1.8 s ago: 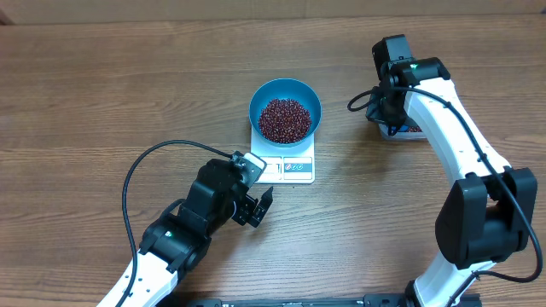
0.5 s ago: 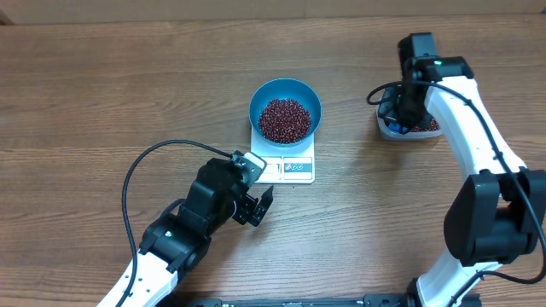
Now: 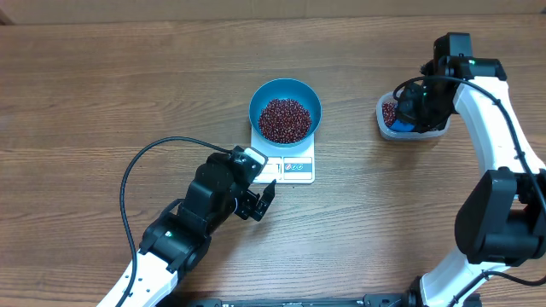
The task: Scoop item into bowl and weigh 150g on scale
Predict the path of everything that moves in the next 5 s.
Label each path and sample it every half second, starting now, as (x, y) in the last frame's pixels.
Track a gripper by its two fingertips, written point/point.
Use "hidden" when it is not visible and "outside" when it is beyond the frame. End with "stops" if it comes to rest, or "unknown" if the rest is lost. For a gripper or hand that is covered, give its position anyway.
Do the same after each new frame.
blue plastic scoop: (406, 120) (415, 117) (425, 111) (416, 106) (393, 107) (372, 97) (345, 94) (317, 95) (304, 90) stops
robot's right gripper: (402, 118)/(402, 118) (412, 112)/(412, 112) (428, 115)/(428, 115) (429, 113)/(429, 113) (406, 114)/(406, 114) (386, 104)/(386, 104) (349, 104)/(349, 104) (324, 111)/(324, 111) (313, 103)/(313, 103) (308, 104)/(308, 104) (313, 102)/(313, 102)

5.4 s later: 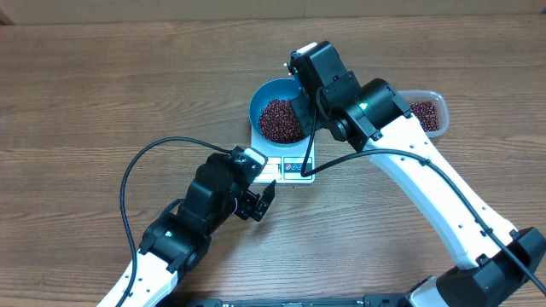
blue plastic scoop: (304, 91) (304, 91) (304, 91) (304, 91) (299, 92) (289, 96) (288, 97) (287, 98) (287, 103) (287, 110) (292, 103)
robot's right gripper: (314, 101)/(314, 101) (314, 101)/(314, 101) (314, 101)/(314, 101) (314, 102)/(314, 102) (309, 106)/(309, 106) (298, 110)/(298, 110) (297, 122)/(297, 122) (291, 128)/(291, 128) (301, 112)/(301, 112) (297, 122)/(297, 122) (300, 112)/(300, 112)

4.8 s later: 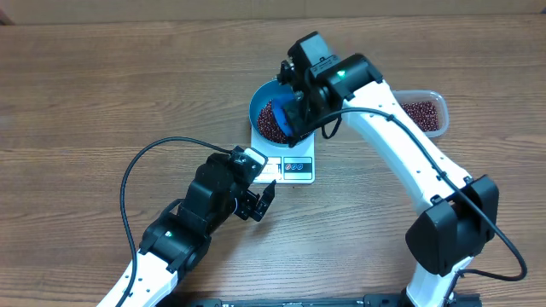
blue plastic scoop: (288, 114) (292, 101) (320, 92) (389, 86) (427, 95) hidden (407, 98) (397, 119) (397, 121) stops
robot's right gripper: (298, 123)/(298, 123) (299, 104)/(299, 104) (323, 103)/(323, 103) (398, 91)/(398, 91) (444, 100)/(444, 100) (438, 96)/(438, 96) (409, 96)/(409, 96) (391, 105)/(395, 111) (378, 105)/(404, 137) (396, 110)/(438, 135) (421, 127)/(472, 143)

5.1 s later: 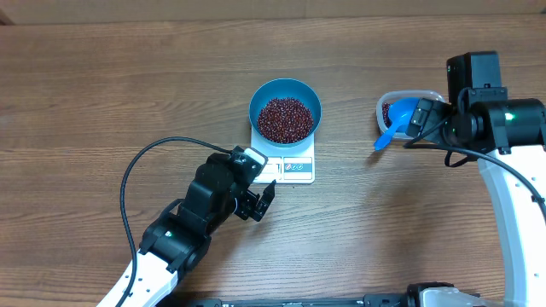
robot's left gripper: (236, 158)/(273, 183) (236, 158)/(273, 183) (236, 158)/(273, 183) (236, 153)/(274, 178) (232, 138)/(272, 161) (232, 133)/(273, 155) (232, 133)/(273, 155) (227, 152)/(268, 171) (229, 165)/(268, 183) (224, 161)/(265, 179) (179, 144)/(228, 156)

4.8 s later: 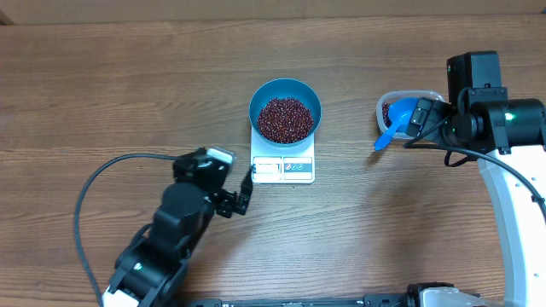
robot's left gripper: (204, 150)/(249, 168) (140, 140)/(196, 147) (126, 166)/(178, 167) (146, 179)/(191, 176) stops
robot's right gripper: (420, 124)/(471, 140) (420, 124)/(471, 140) (420, 124)/(471, 140) (420, 124)/(471, 140) (420, 124)/(471, 140) (422, 124)/(472, 140) (422, 123)/(473, 140) (418, 68)/(462, 87) (415, 89)/(461, 97) (399, 151)/(442, 154) (394, 169)/(440, 169)

